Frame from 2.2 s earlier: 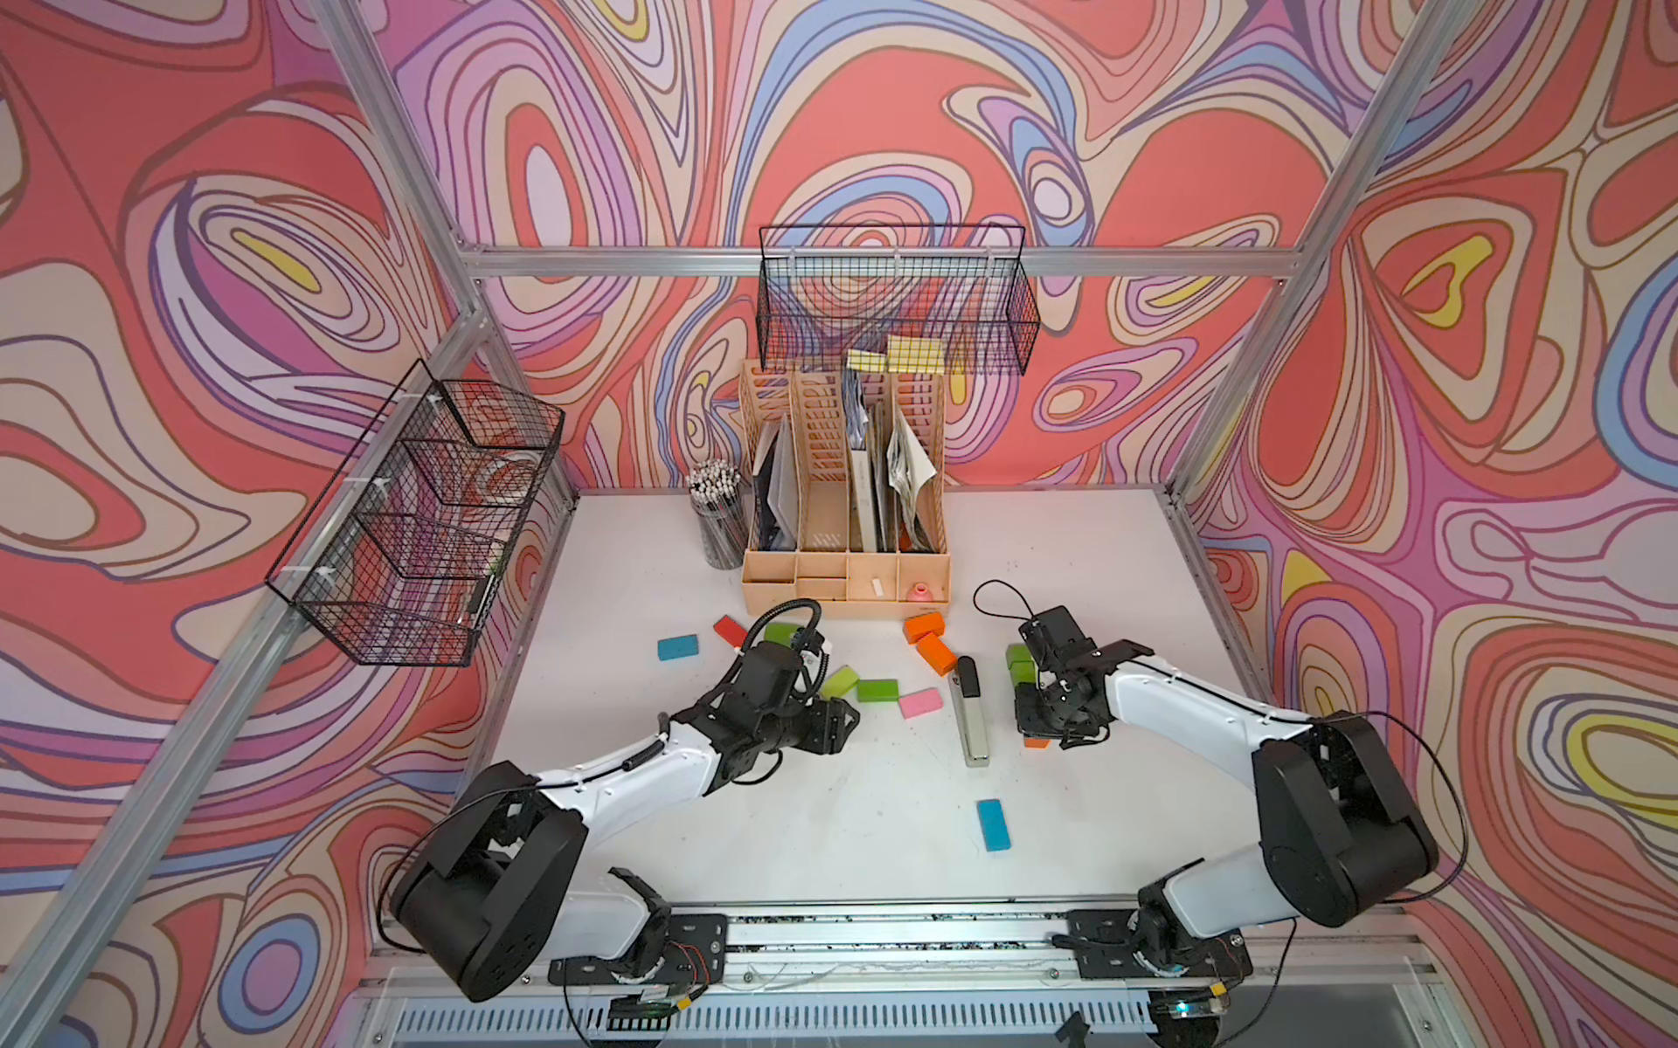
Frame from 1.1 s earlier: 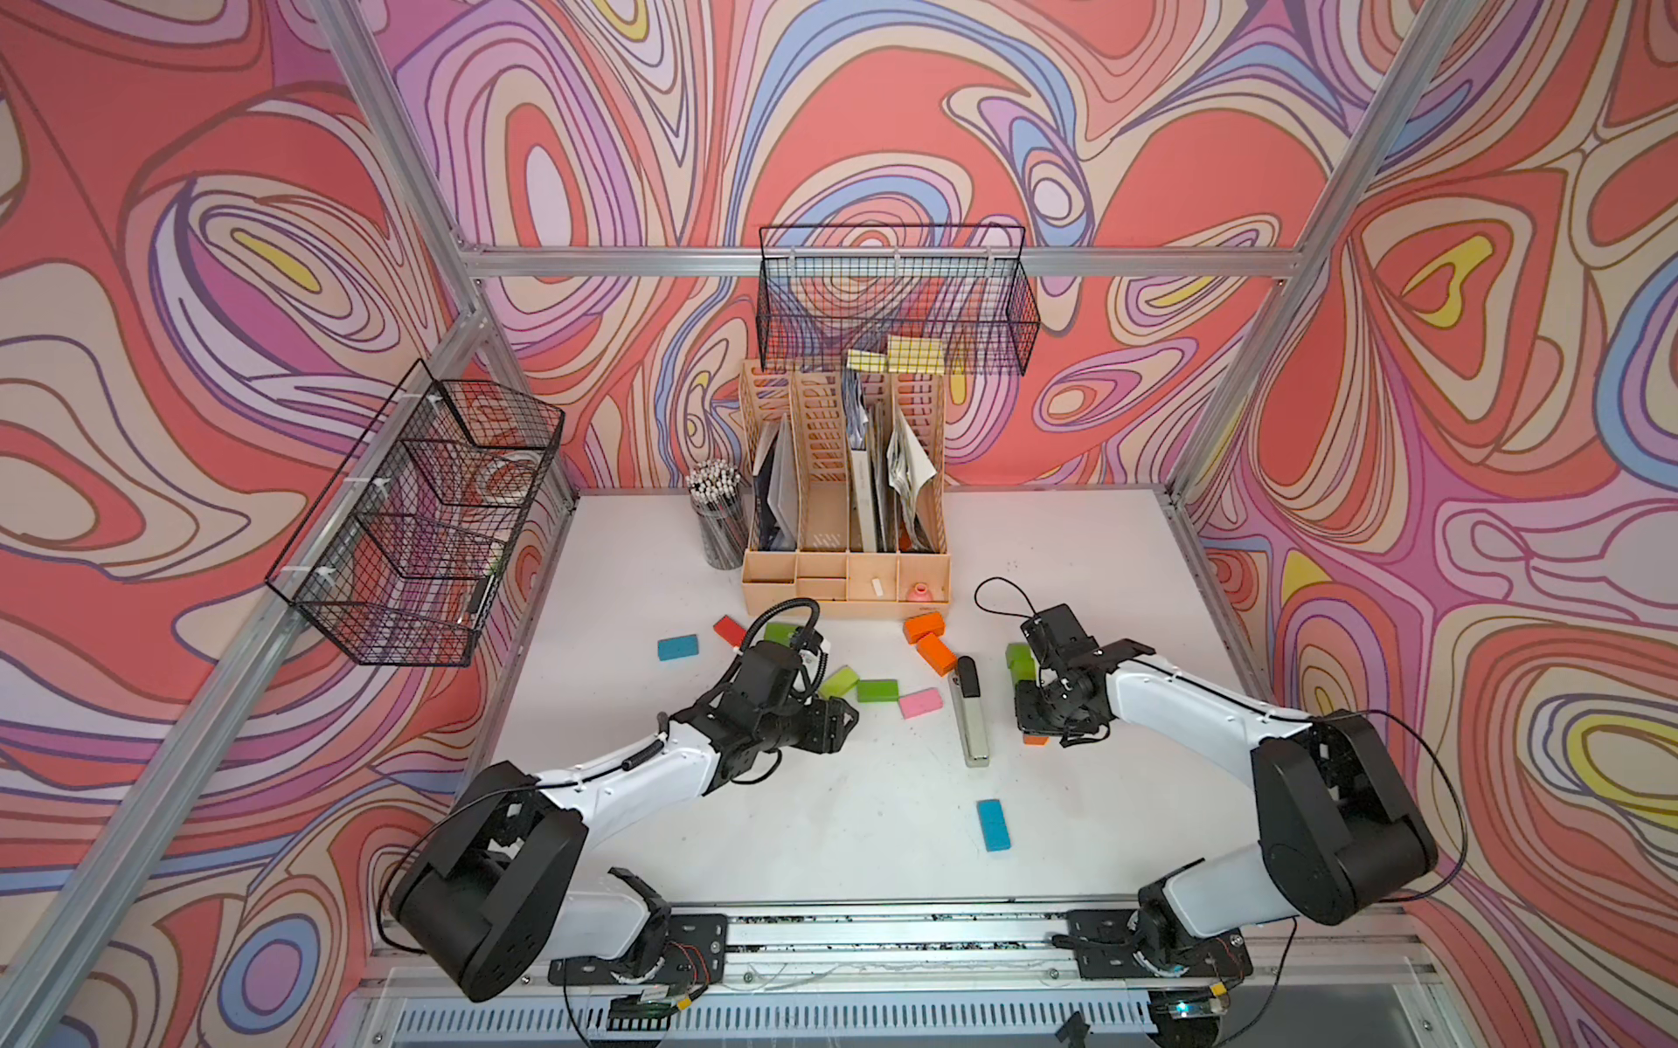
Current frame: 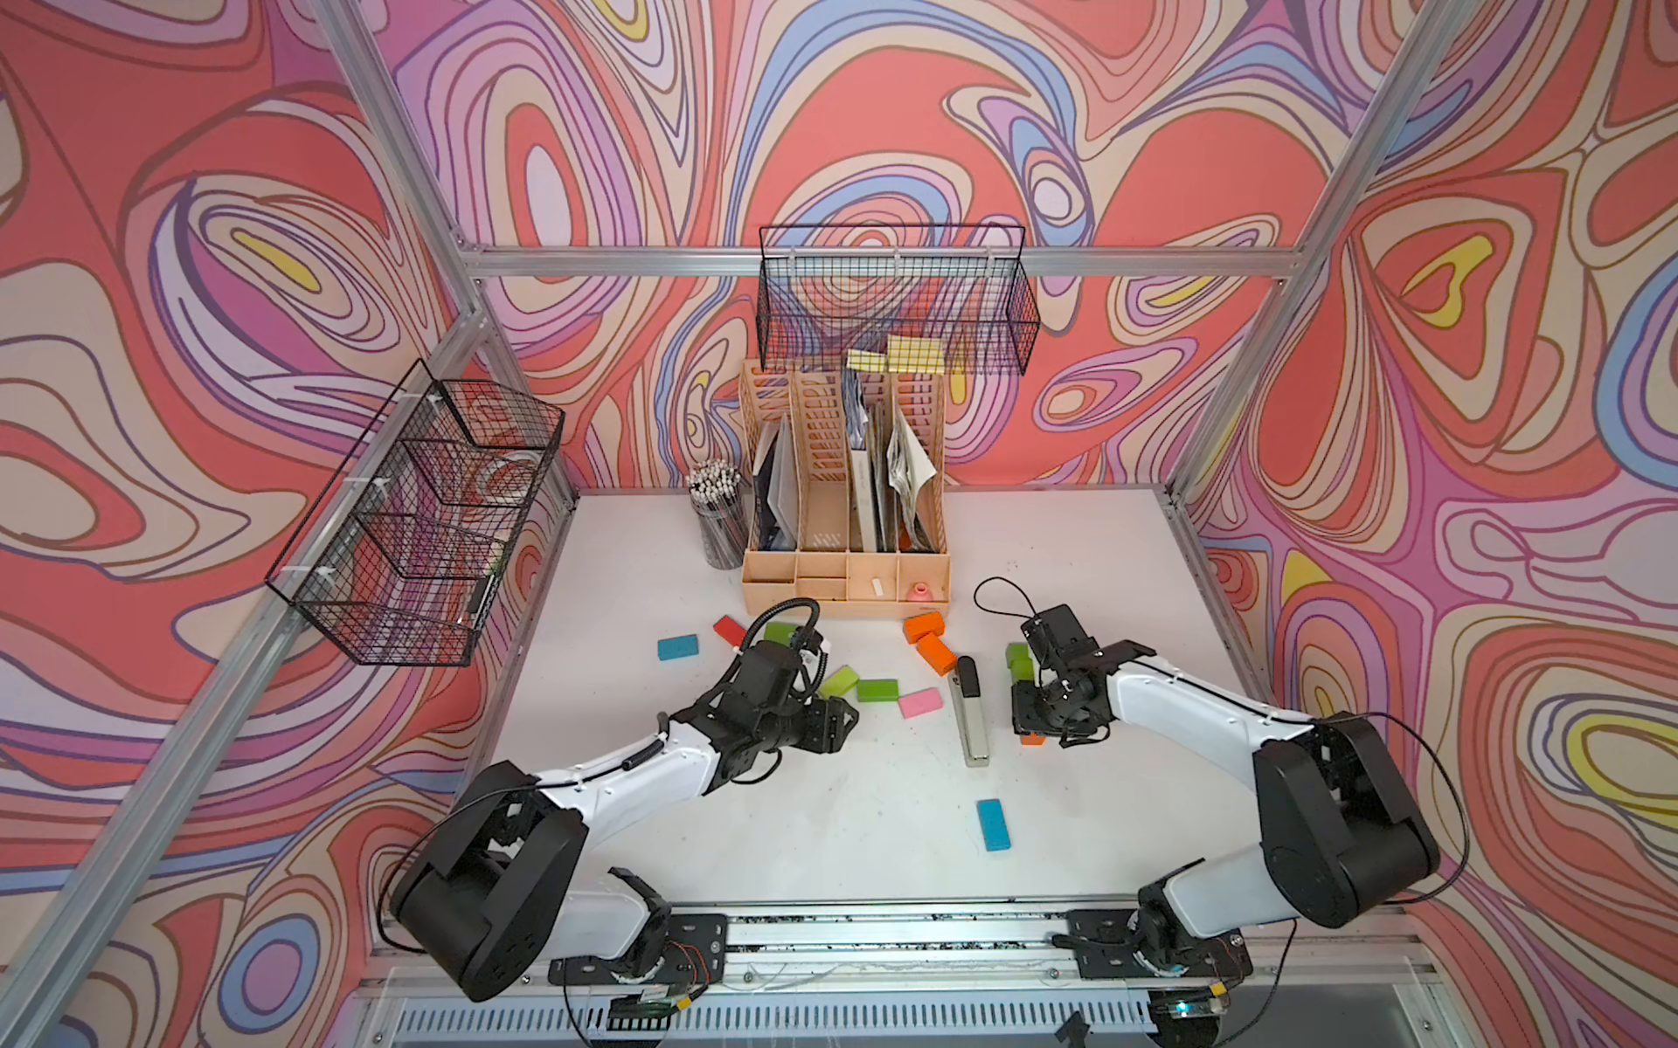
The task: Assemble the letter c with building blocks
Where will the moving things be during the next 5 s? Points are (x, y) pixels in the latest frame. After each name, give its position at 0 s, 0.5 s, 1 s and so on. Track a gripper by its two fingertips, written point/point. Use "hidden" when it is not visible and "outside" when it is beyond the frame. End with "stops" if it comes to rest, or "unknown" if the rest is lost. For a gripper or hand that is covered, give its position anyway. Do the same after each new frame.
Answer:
robot's left gripper: (824, 707)/(857, 715) (825, 708)/(857, 716) (824, 710)/(857, 717) (824, 709)/(857, 717) (824, 709)/(857, 717) (824, 709)/(857, 717) (824, 709)/(857, 717) (817, 705)/(851, 710) (793, 703)/(834, 706) (787, 701)/(830, 704) (780, 686)/(824, 689)
robot's right gripper: (1014, 720)/(1049, 723) (1026, 675)/(1064, 682) (1006, 655)/(1069, 659) (1004, 649)/(1066, 650) (1008, 655)/(1069, 652) (1011, 654)/(1072, 651) (1014, 655)/(1075, 653) (1003, 631)/(1063, 634) (1018, 655)/(1072, 662) stops

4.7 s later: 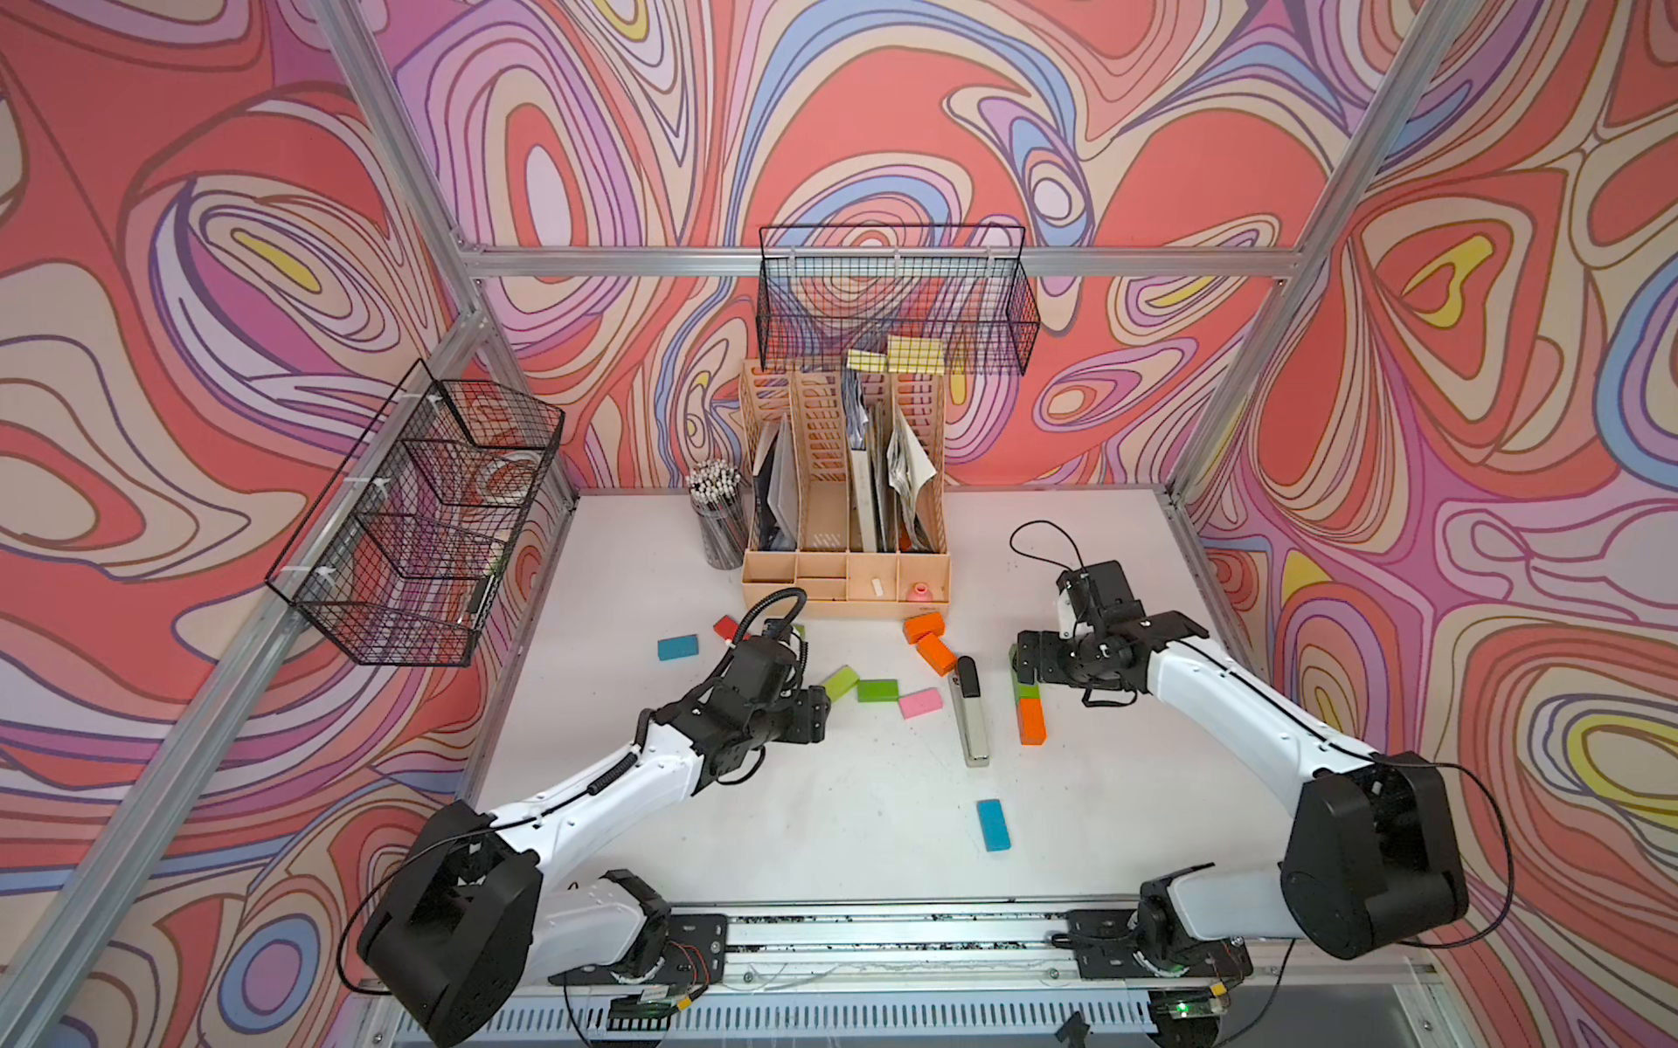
green block: (781, 634) (781, 634) (781, 634) hidden hidden hidden hidden hidden (845, 665) (882, 675) (893, 682)
robot's left gripper: (786, 698)/(829, 701) (767, 680)/(819, 683) (739, 666)/(797, 666) (747, 639)/(803, 643) (768, 625)/(814, 629) (775, 626)/(813, 629) (780, 625)/(814, 626) (782, 639)/(815, 631) (832, 663)/(858, 647) (874, 673)/(896, 655) (881, 681)/(901, 663)
robot's right gripper: (1016, 664)/(1076, 669) (1017, 662)/(1077, 668) (1017, 661)/(1078, 668) (1004, 657)/(1061, 664) (1001, 657)/(1057, 664) (1003, 659)/(1060, 666) (996, 667)/(1048, 675) (981, 676)/(1019, 680) (951, 694)/(971, 678) (940, 699)/(953, 668) (914, 713)/(927, 679)

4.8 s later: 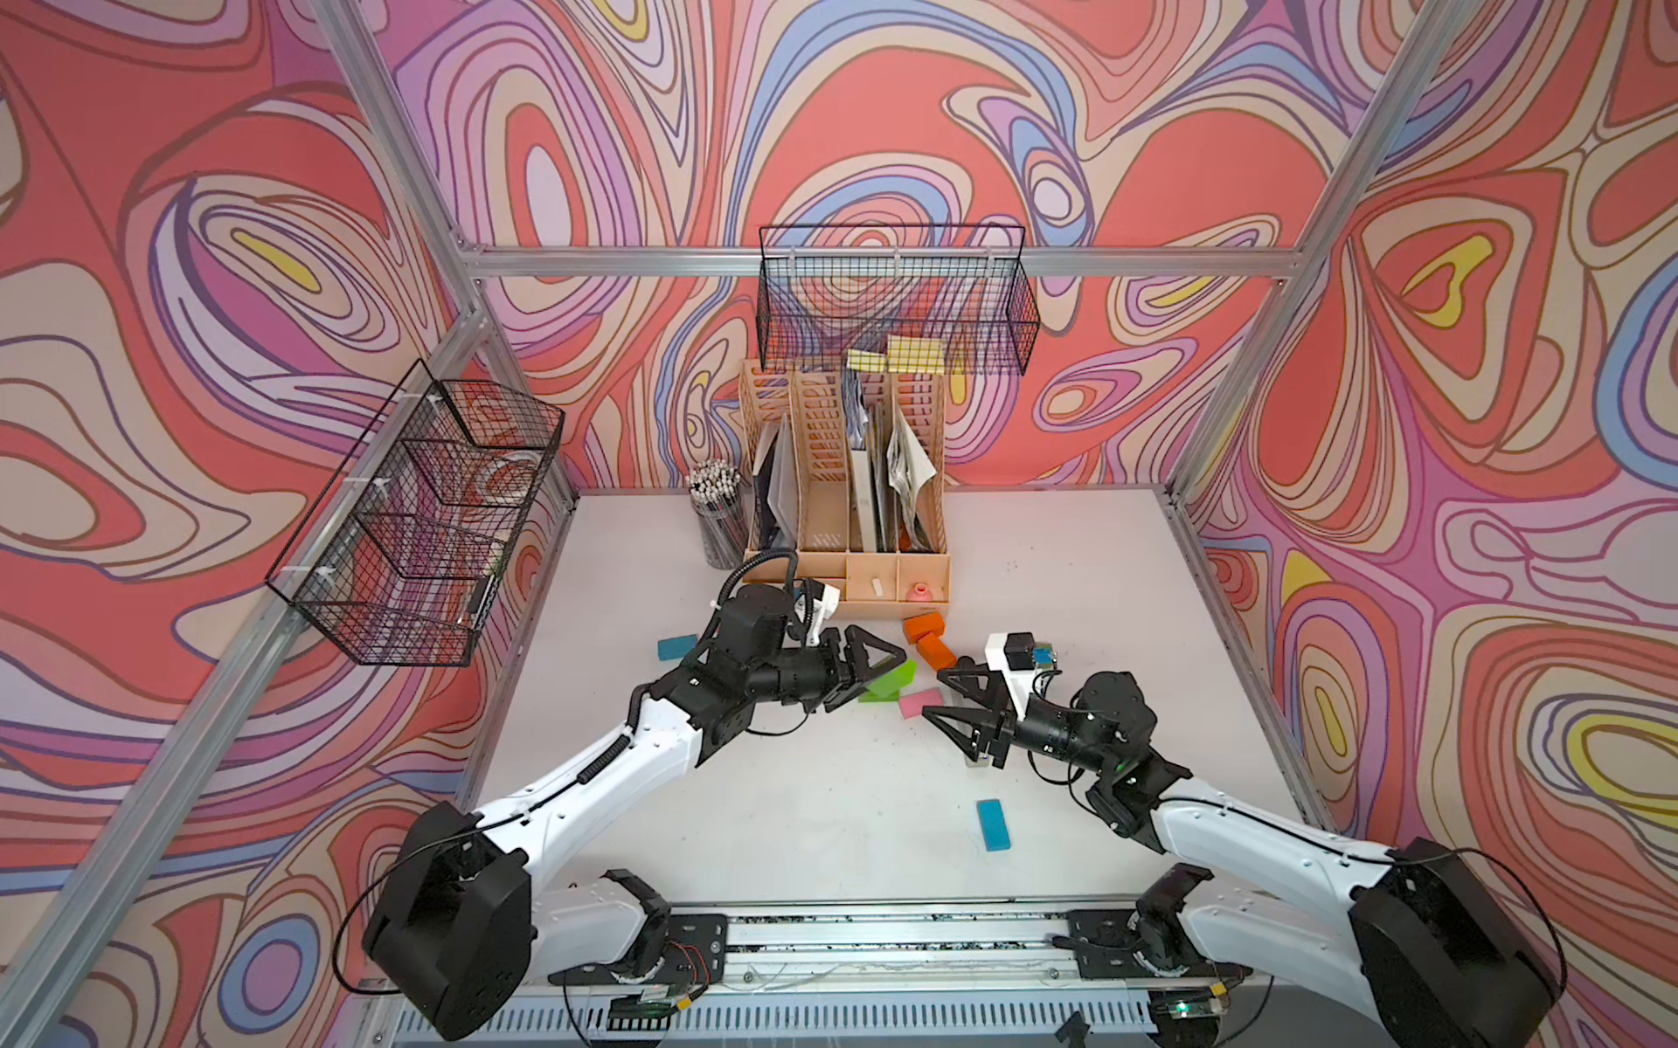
green block: (891, 679) (896, 687) (905, 692) (912, 694) (962, 684) (1030, 713) (1054, 752) stops
robot's left gripper: (882, 676)/(902, 658) (884, 689)/(903, 670) (898, 694)/(916, 676) (902, 695)/(921, 673) (866, 677)/(901, 667) (831, 676)/(871, 684) (827, 684)/(866, 699) stops
robot's right gripper: (923, 709)/(937, 676) (907, 717)/(921, 677) (901, 706)/(912, 674) (910, 696)/(918, 676) (957, 681)/(971, 676) (1029, 696)/(1045, 707) (1055, 735)/(1065, 755) (1063, 750)/(1071, 772) stops

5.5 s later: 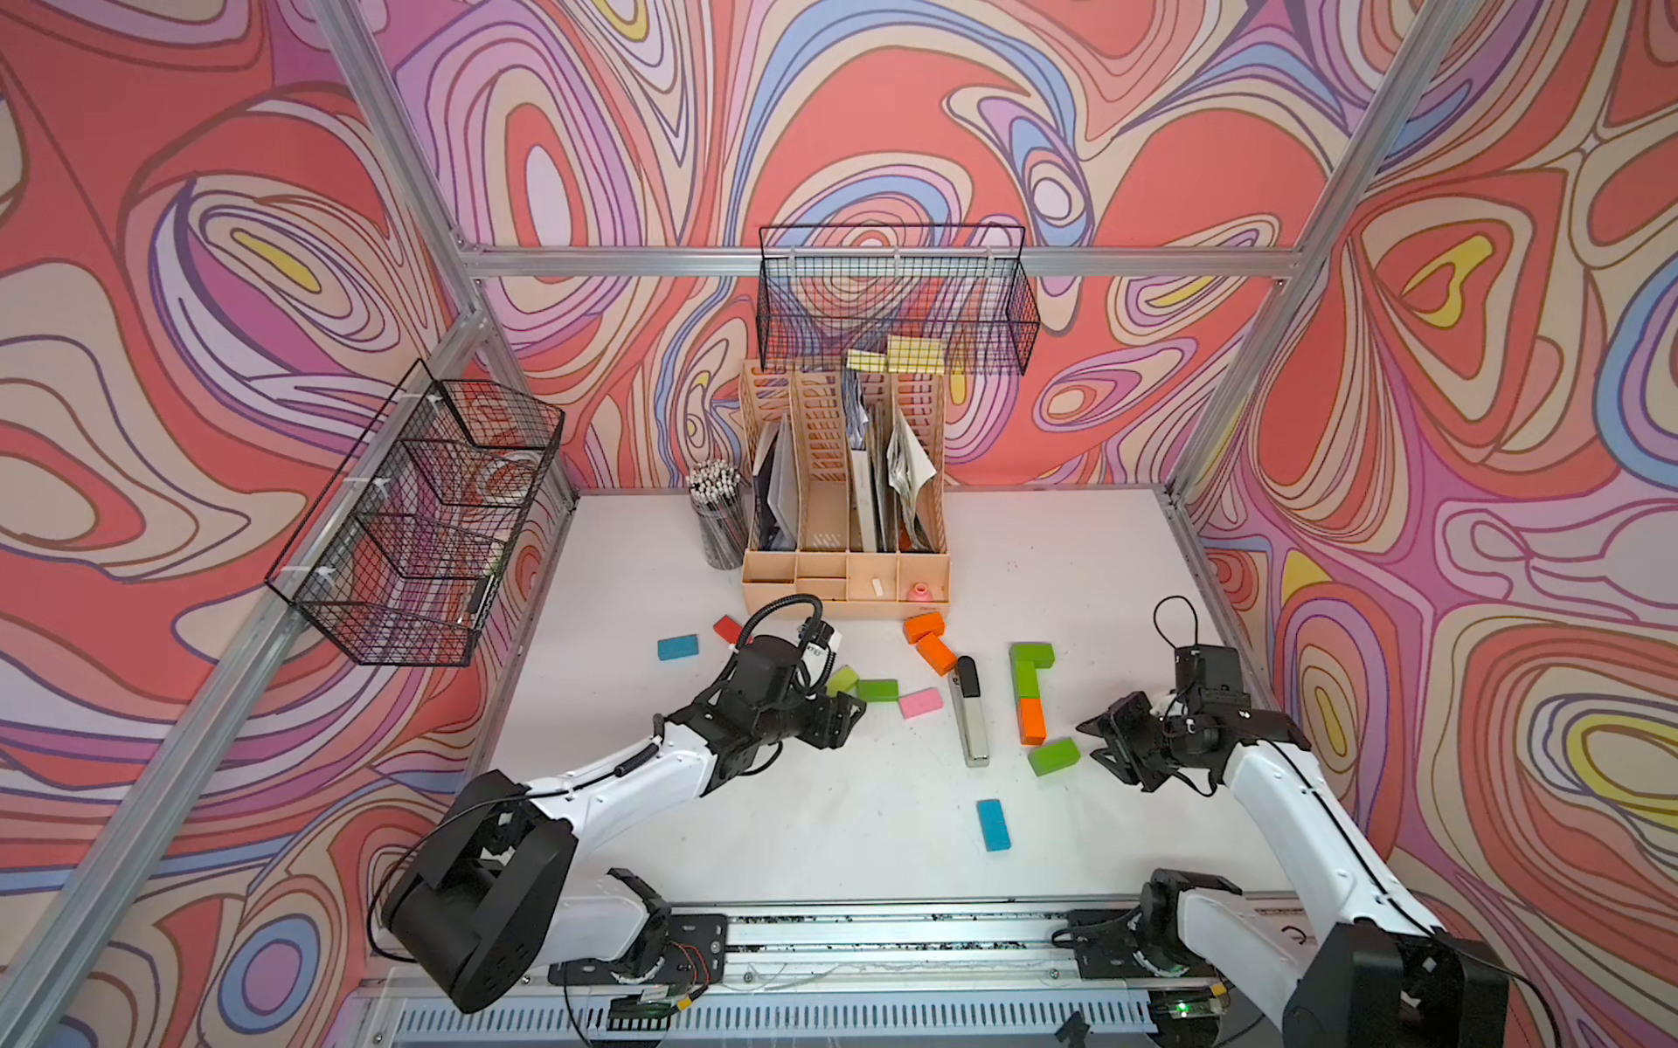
robot's right gripper: (1080, 728)/(1094, 754) (1096, 750)/(1105, 762) (1091, 747)/(1095, 753) (1079, 754)/(1084, 760) (1083, 738)/(1101, 762) (1062, 715)/(1108, 751) (1035, 740)/(1101, 765) (1026, 751)/(1092, 770) stops

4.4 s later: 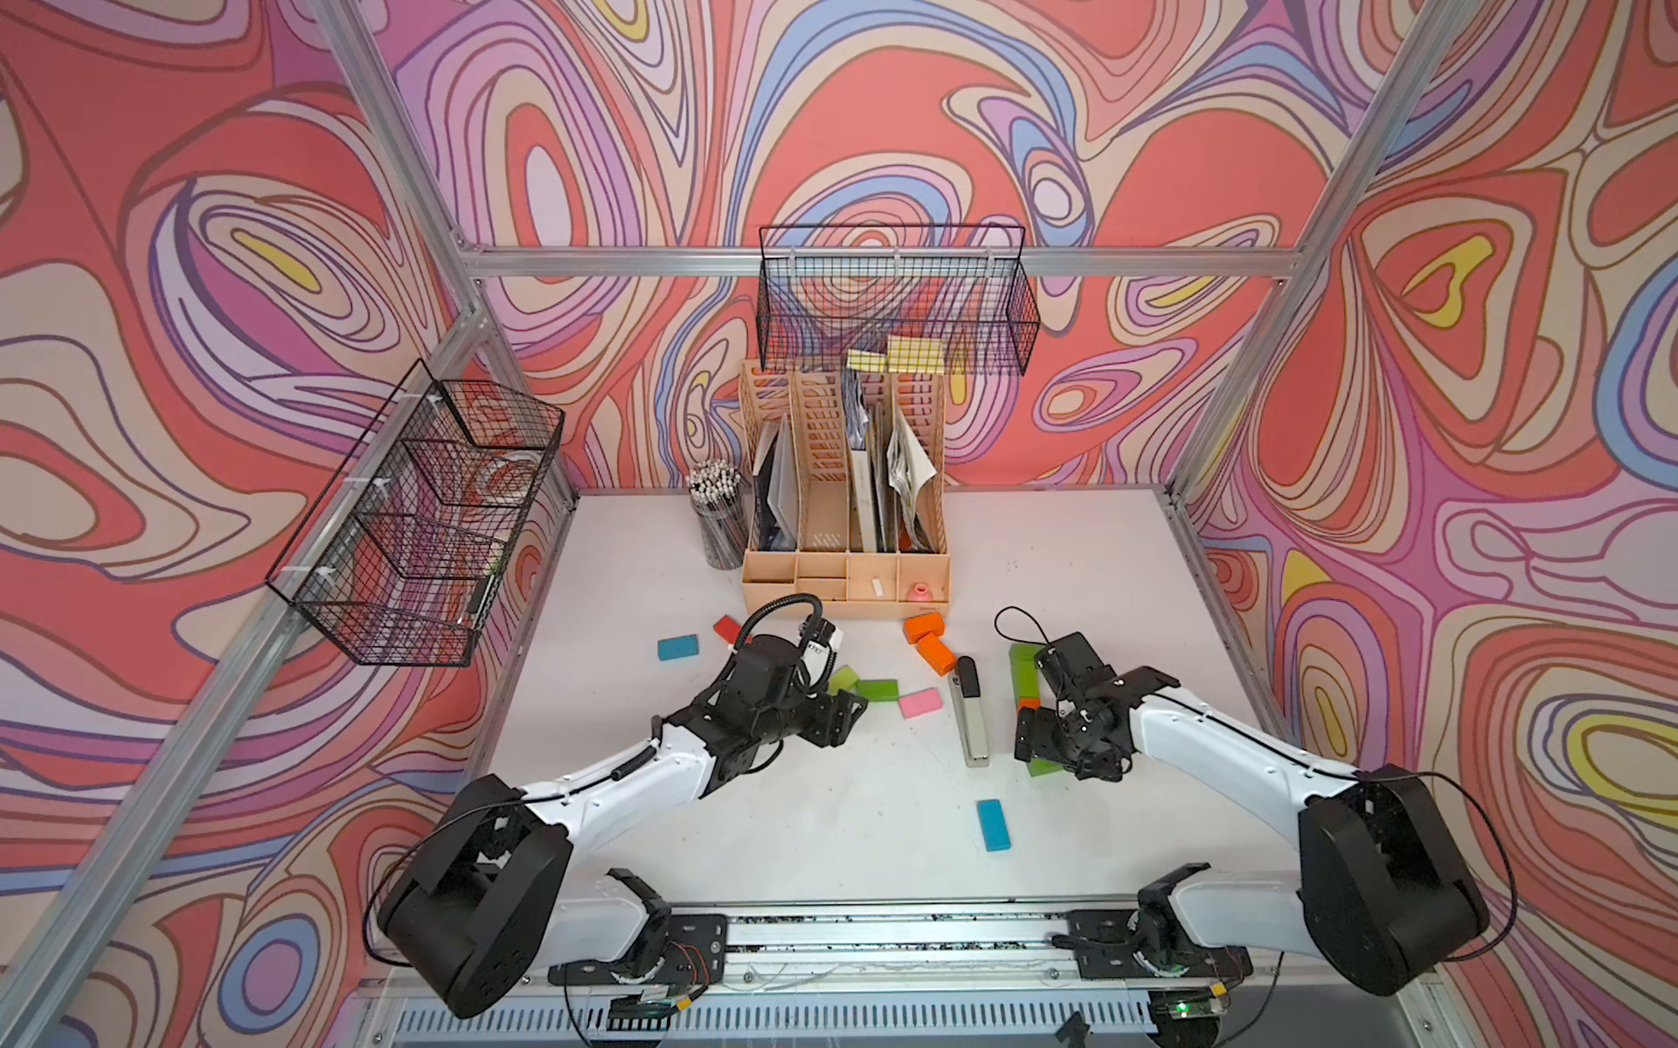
robot's right gripper: (1020, 750)/(1081, 765) (1016, 751)/(1071, 763) (1017, 752)/(1072, 765) (1024, 751)/(1072, 763) (1022, 746)/(1075, 763) (1024, 750)/(1076, 767) (1026, 751)/(1072, 766) (1024, 749)/(1072, 765) (1024, 748)/(1071, 763) (1021, 745)/(1080, 765) (997, 679)/(1044, 690)

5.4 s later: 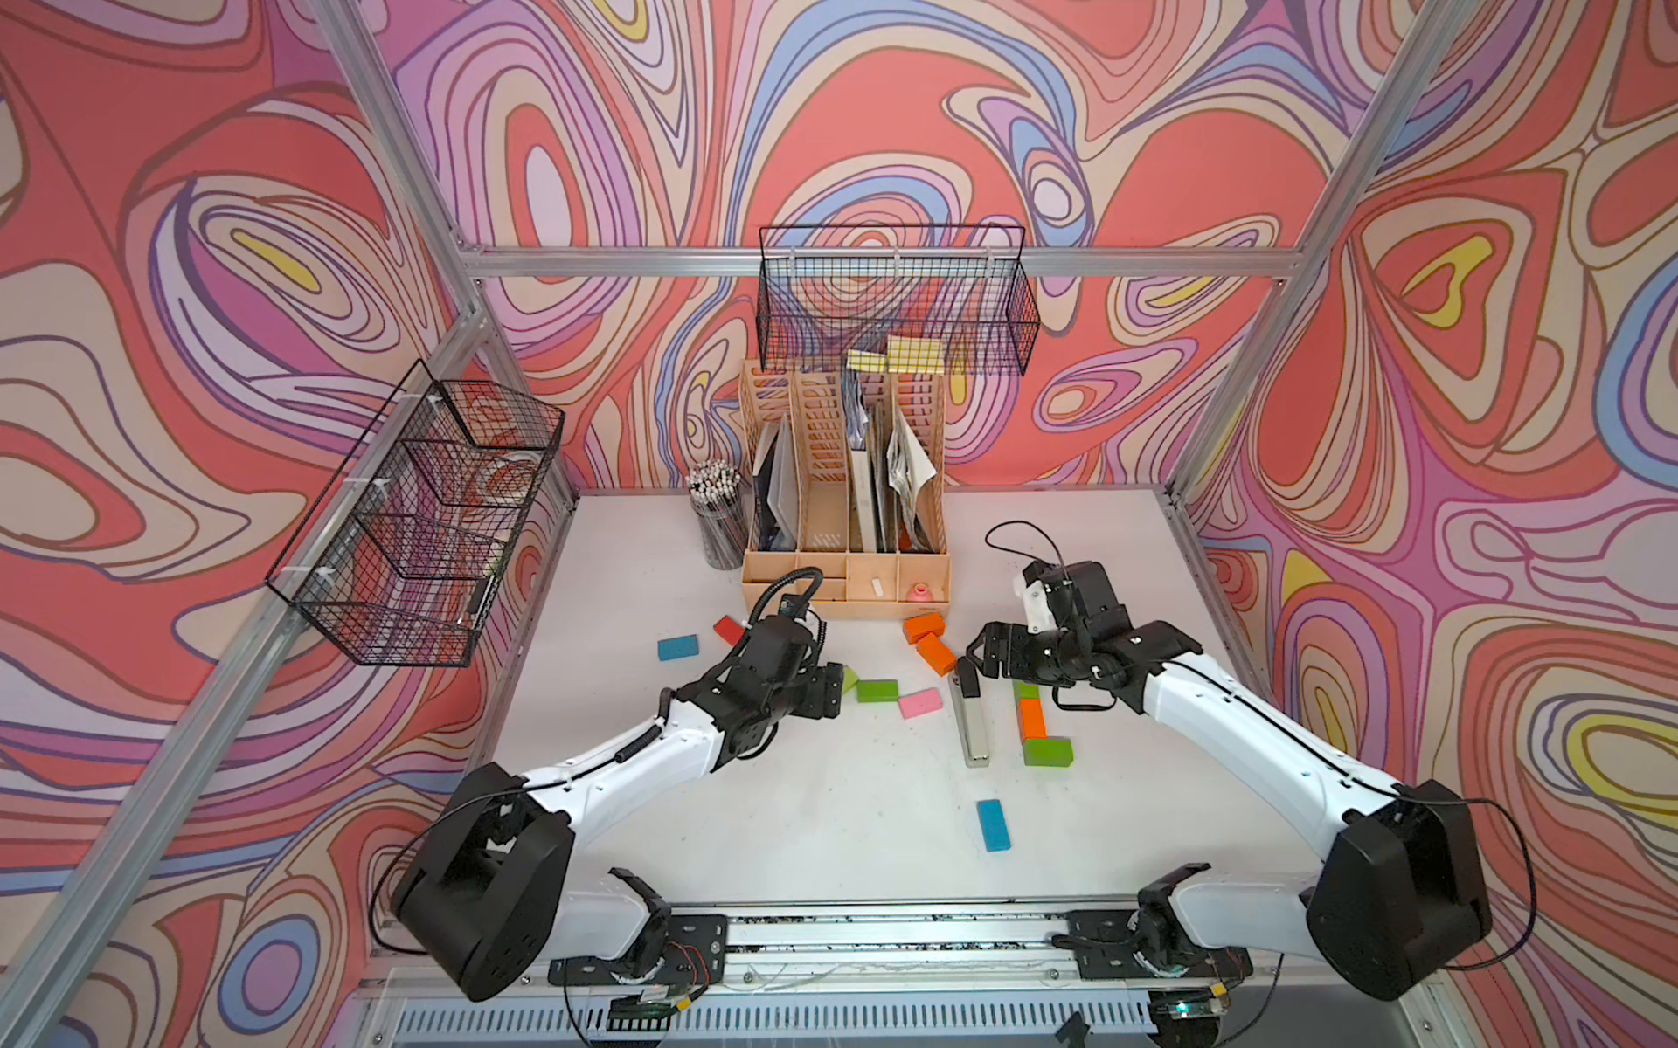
orange block: (936, 652) (936, 652) (936, 652) (936, 652) (936, 652) (936, 652) (936, 652) (943, 635) (994, 625) (1060, 630) (1090, 639)
robot's right gripper: (968, 652)/(1016, 660) (954, 649)/(995, 651) (954, 653)/(986, 652) (947, 635)/(976, 626) (932, 649)/(955, 636) (926, 653)/(949, 639) (927, 652)/(941, 644) (925, 636)/(939, 628) (975, 634)/(988, 621) (1059, 631)/(1070, 616) (1087, 647)/(1091, 631)

